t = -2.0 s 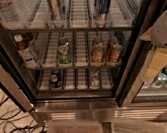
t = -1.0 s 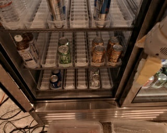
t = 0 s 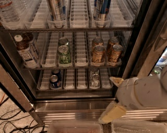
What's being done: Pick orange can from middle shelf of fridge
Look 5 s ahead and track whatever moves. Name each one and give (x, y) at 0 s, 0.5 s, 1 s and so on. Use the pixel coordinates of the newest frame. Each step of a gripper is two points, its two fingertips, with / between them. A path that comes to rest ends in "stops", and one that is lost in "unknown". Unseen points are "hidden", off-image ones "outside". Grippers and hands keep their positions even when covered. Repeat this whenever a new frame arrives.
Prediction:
robot gripper: (100, 121)/(110, 78) (79, 112)/(98, 75) (70, 101)/(96, 68) (69, 101)/(96, 68) (77, 93)/(107, 67) (91, 81)/(124, 66) (90, 86)/(125, 72) (61, 81)/(100, 65) (50, 80)/(91, 66) (47, 81)/(89, 71) (45, 82)/(87, 76)

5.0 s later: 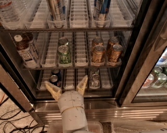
robot gripper: (45, 82)/(87, 76) (48, 82)/(88, 77) (57, 80)/(96, 78) (68, 77)/(107, 78) (75, 75)/(113, 72) (80, 73)/(117, 68) (81, 69)/(116, 65) (88, 66)/(124, 64) (94, 66)/(130, 64) (94, 67)/(129, 65) (93, 69)/(127, 65)

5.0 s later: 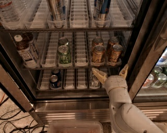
robot gripper: (93, 69)/(127, 65) (99, 66)/(120, 63) (103, 63)/(118, 62) (104, 61)/(119, 60) (105, 58)/(121, 57) (107, 55)/(123, 55) (108, 54)/(123, 54) (108, 54)/(123, 54) (107, 53)/(123, 53) (107, 54)/(122, 54) (107, 52)/(123, 52)

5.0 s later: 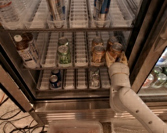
orange soda can: (115, 53) (116, 52) (117, 53) (120, 59) (124, 63) (126, 66) (124, 67) (121, 69) (113, 74) (105, 76) (102, 69)
robot gripper: (107, 52)/(123, 52) (107, 51)/(124, 51) (109, 52)/(126, 52) (111, 60)/(129, 56) (116, 65)/(133, 59) (118, 68)/(134, 61) (116, 71)/(132, 61) (113, 73)/(128, 62) (105, 80)/(119, 66) (97, 84)/(111, 67) (94, 76)/(108, 60)

